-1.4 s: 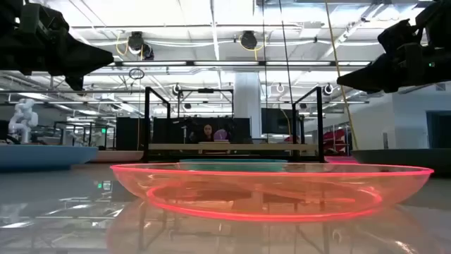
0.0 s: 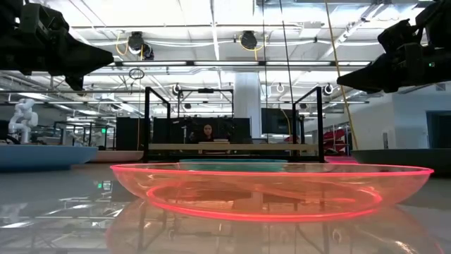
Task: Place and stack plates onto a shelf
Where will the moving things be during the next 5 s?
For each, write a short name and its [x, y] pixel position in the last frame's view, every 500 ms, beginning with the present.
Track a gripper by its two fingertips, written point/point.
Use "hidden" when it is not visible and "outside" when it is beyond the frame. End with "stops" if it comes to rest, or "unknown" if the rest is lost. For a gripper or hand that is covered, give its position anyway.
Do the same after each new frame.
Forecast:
robot's left gripper: [114, 60]/[112, 56] [114, 60]/[112, 56] [114, 60]/[112, 57] [114, 60]/[112, 57] [114, 60]/[112, 56] [114, 60]/[112, 57] [114, 60]/[112, 56] [114, 60]/[112, 56] [114, 60]/[112, 57] [114, 56]/[112, 51] [114, 48]/[113, 44]

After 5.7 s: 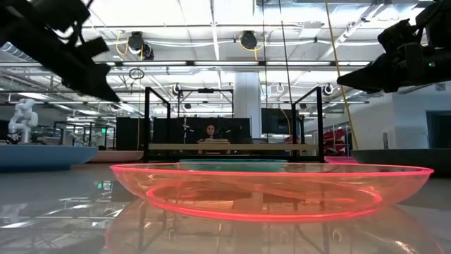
pale pink plate: [103, 156] [103, 156] [103, 156] [103, 156] [104, 149] [114, 90] [179, 67] [203, 108] [198, 129] [196, 134] [195, 136]
blue plate: [30, 157] [33, 157] [36, 157] [39, 157] stops
robot's left gripper: [118, 103]/[120, 103] [111, 135]/[117, 137] [100, 152]/[108, 159] [100, 160]/[105, 164] [112, 150]/[112, 150] [133, 83]/[134, 83] [191, 50]/[191, 50] [205, 113]/[205, 114] [197, 131]/[197, 131] [198, 129]/[198, 132] [211, 50]/[213, 50]

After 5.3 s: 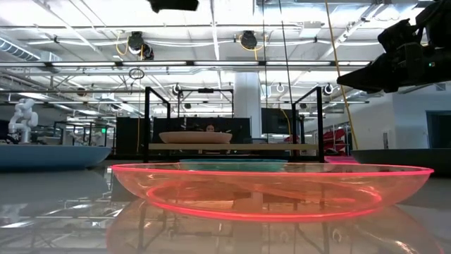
dark green plate: [425, 161] [425, 161] [425, 161] [425, 161] [425, 161] [425, 161] [419, 160] [388, 155] [307, 88] [243, 66] [228, 70]
robot's left gripper: [195, 9]/[196, 6] [177, 11]/[177, 6] [182, 7]/[182, 2] [182, 7]/[182, 2] [182, 7]/[182, 1] [182, 8]/[182, 2] [182, 8]/[182, 3] [182, 9]/[182, 3] [182, 8]/[182, 2] [182, 5]/outside [181, 11]/[181, 5]
robot's right gripper: [342, 86]/[340, 88] [342, 86]/[340, 88] [341, 79]/[339, 80] [344, 37]/[341, 42] [350, 92]/[348, 96] [363, 139]/[356, 142] [368, 150]/[364, 151] [353, 146]/[353, 146] [293, 77]/[293, 77] [258, 69]/[258, 69] [252, 78]/[252, 78]

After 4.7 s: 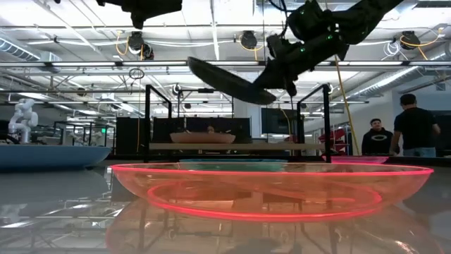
dark green plate: [231, 81] [227, 66] [225, 56] [219, 61] [215, 86] [215, 104] [214, 108] [209, 113] [205, 121] [202, 121] [205, 103]
robot's right gripper: [255, 84]/[255, 84] [252, 75]/[252, 75] [250, 64]/[250, 64] [247, 62]/[247, 62] [240, 90]/[240, 90] [241, 100]/[241, 100] [242, 100]/[242, 100] [235, 108]/[235, 108] [233, 114]/[233, 114] [229, 118]/[229, 118] [232, 93]/[232, 93]

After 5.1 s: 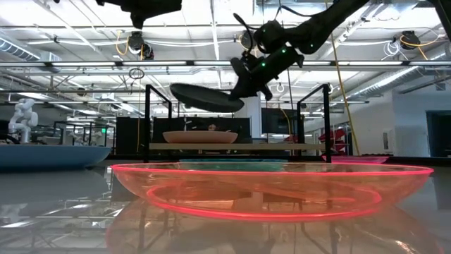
dark green plate: [206, 98] [205, 110] [204, 121] [202, 131] stops
blue plate: [42, 157] [42, 157] [42, 157] [42, 157] [42, 157] [42, 157] [42, 157] [42, 157] [42, 156] [49, 123] [119, 66]
robot's left gripper: [182, 7]/[182, 1] [182, 2]/outside [182, 3]/outside [182, 4]/outside [174, 18]/[174, 13] [137, 69]/[137, 65] [103, 103]/[101, 102] [85, 135]/[81, 136] [80, 155]/[77, 163] [73, 139]/[72, 139] [124, 59]/[124, 59]
robot's right gripper: [235, 97]/[235, 97] [236, 106]/[236, 106] [233, 109]/[234, 110] [229, 104]/[231, 106] [221, 51]/[222, 52] [251, 28]/[251, 30] [284, 10]/[283, 13] [288, 17]/[287, 20] stops

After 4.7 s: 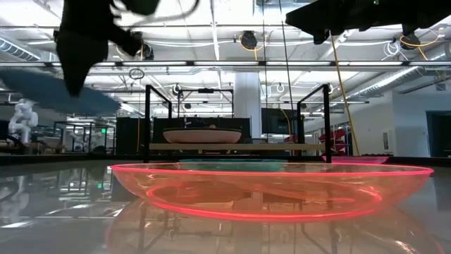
blue plate: [56, 92] [160, 49] [200, 97] [202, 126] stops
robot's left gripper: [75, 93]/[75, 93] [171, 42]/[171, 42] [200, 95]/[200, 95] [202, 121]/[201, 123] [210, 81]/[211, 82] [209, 12]/[211, 3] [211, 6]/outside [210, 11]/outside stops
robot's right gripper: [288, 17]/[287, 20] [288, 16]/[287, 19] [289, 19]/[287, 22] [289, 20]/[287, 23] [289, 20]/[287, 23] [317, 12]/[312, 18] [420, 69]/[408, 79] outside outside outside outside

